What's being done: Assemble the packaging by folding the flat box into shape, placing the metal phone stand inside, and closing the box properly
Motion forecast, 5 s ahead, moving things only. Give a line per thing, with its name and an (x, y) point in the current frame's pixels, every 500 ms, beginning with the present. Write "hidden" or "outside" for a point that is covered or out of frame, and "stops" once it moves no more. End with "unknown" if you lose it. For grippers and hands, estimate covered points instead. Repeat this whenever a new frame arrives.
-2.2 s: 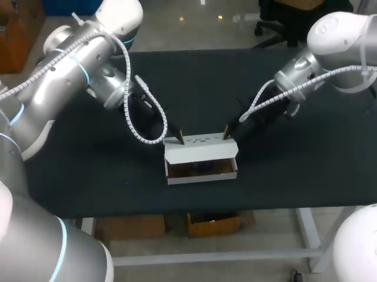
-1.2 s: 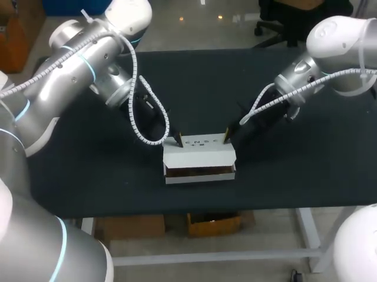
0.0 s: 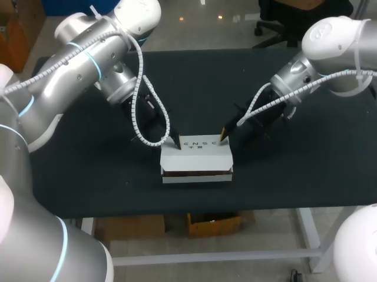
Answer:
robot's left gripper: (170, 150) (170, 148) (168, 147) (164, 147) (159, 144) (158, 131) (167, 121) (169, 118) (166, 118) (163, 118) (170, 125)

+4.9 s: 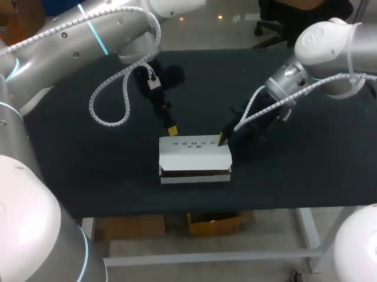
robot's left gripper: (168, 123) (170, 134) (172, 135) (176, 141) (180, 149) (180, 150) (179, 150) (178, 151) (178, 151) (179, 153) (180, 154)

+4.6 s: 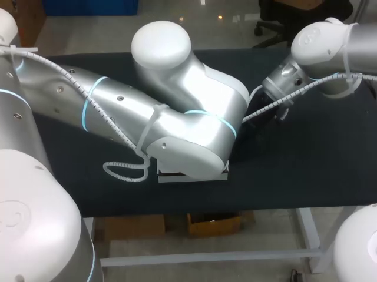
robot's left gripper: (179, 153) (180, 154) (178, 154) (180, 151) (180, 152) (182, 154) (182, 156) (183, 158) stops
robot's right gripper: (225, 147) (225, 147) (224, 147) (224, 147) (224, 147) (225, 146) (225, 146) (225, 146) (225, 146) (226, 144) (229, 141)

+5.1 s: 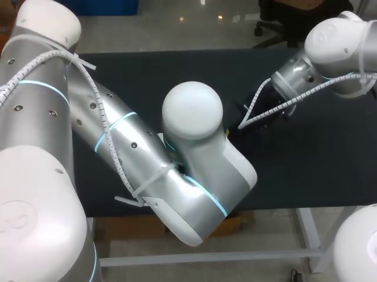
robot's left gripper: (184, 160) (184, 160) (184, 160) (184, 160) (184, 161) (182, 161) (177, 158) (173, 157) (169, 156) (167, 156) (166, 157)
robot's right gripper: (230, 142) (224, 149) (223, 153) (224, 155) stops

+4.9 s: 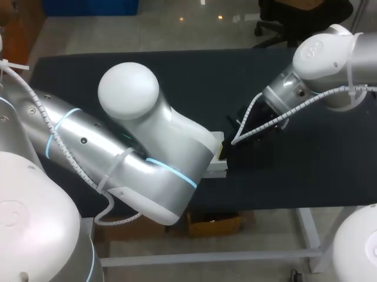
robot's left gripper: (166, 157) (166, 158) (166, 161) (166, 163) (167, 162) (167, 165) (166, 161) (172, 164) (181, 173) (186, 174) (187, 173)
robot's right gripper: (224, 157) (224, 158) (224, 160) (223, 162) (225, 159) (226, 165) (225, 157) (237, 139) (258, 123) (268, 119) (272, 118)

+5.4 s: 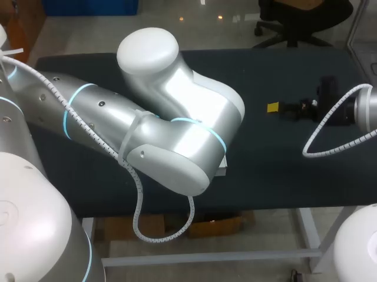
white cardboard box: (190, 155) (190, 155) hidden (190, 155) (190, 155) (189, 151) (189, 145) (188, 135) (188, 124) (187, 115) (187, 109)
robot's left gripper: (188, 176) (190, 183) (196, 186) (195, 181) (193, 178) (193, 171) (192, 164) (191, 155) (191, 143) (190, 132) (189, 123)
robot's right gripper: (279, 112) (282, 106) (282, 103) (281, 99) (284, 101) (291, 98) stops

